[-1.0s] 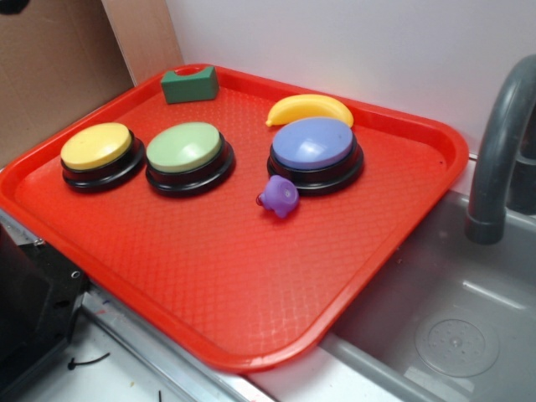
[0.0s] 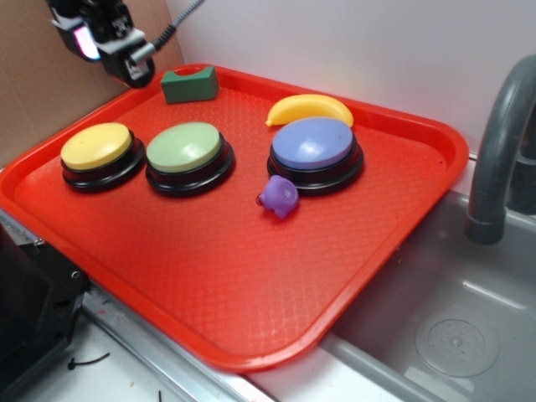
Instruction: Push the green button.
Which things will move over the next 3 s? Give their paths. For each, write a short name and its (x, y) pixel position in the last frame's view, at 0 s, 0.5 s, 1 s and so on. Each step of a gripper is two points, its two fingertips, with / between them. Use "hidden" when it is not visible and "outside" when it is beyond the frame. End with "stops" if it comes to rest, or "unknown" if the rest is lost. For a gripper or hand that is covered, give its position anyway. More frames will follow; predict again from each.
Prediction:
robot's right gripper: (103, 60)/(141, 78) (149, 116)/(184, 134) (173, 131)/(208, 155) (151, 100)/(188, 124) (134, 72)/(173, 94) (129, 55)/(170, 77) (124, 44)/(166, 66)

